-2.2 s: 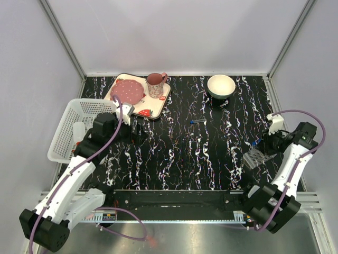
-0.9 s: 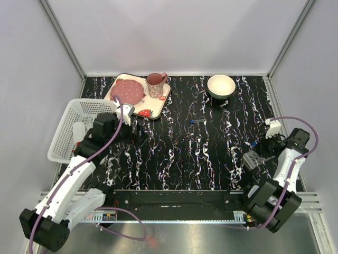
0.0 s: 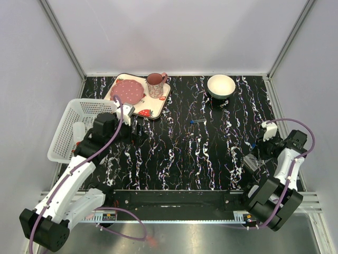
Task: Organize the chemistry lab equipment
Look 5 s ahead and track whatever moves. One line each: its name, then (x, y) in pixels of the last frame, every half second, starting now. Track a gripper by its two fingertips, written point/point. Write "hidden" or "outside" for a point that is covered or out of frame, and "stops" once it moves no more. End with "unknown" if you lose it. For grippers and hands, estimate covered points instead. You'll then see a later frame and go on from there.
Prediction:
blue-capped test tube: (198, 121) (198, 121) (198, 121) (198, 121) (198, 121) (198, 121) (198, 121) (198, 121) (198, 121) (198, 122) (197, 129)
robot's left gripper: (132, 129)/(148, 135) (134, 129)/(149, 136) (161, 135)/(172, 145) (183, 123)/(191, 132) (191, 118)/(200, 125) (186, 116)/(196, 121) (139, 96)/(153, 97) (119, 123)/(135, 124) (120, 130)/(136, 132) stops
robot's right gripper: (251, 152)/(255, 150) (256, 142)/(263, 140) (236, 133)/(243, 130) (234, 133)/(244, 128) (235, 131)/(245, 126) (235, 131)/(244, 126) (213, 127)/(221, 114) (201, 125)/(202, 112) (197, 126)/(197, 116) (197, 125)/(197, 120) (194, 131)/(194, 130)

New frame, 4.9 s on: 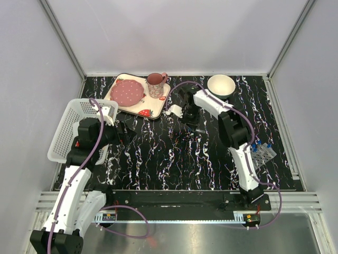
blue-capped test tube: (197, 130) (198, 118) (243, 122) (266, 140) (265, 146) (263, 147) (263, 147) (262, 148) (261, 149) stops
robot's left gripper: (120, 130)/(136, 132) (120, 130)/(136, 132) (122, 131)/(137, 133) (125, 132)/(140, 134) (128, 133)/(142, 135) stops
robot's right gripper: (194, 131)/(194, 130) (195, 117)/(196, 116) (241, 119)/(242, 118) (266, 138)/(268, 137) (264, 144)/(266, 144) (263, 143)/(264, 143) (263, 143)/(265, 143) (261, 145)/(263, 144) (261, 145)/(263, 144) (261, 147)/(263, 146) (260, 149)/(262, 148)

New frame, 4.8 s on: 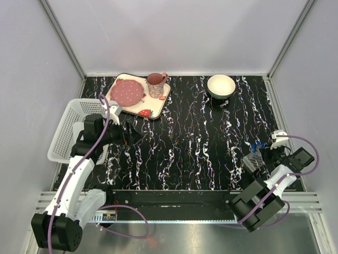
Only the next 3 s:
robot's left gripper: (129, 133)/(142, 136) (129, 133)/(142, 136) (129, 133)/(142, 136) (124, 126)/(139, 129) (112, 115)/(129, 120) (102, 113)/(121, 119) (102, 114)/(121, 120)
robot's right gripper: (260, 148)/(262, 148) (260, 150)/(263, 149) (263, 145)/(269, 143) (268, 131)/(286, 127) (274, 111)/(294, 113) (290, 96)/(310, 104) (289, 98)/(309, 107)

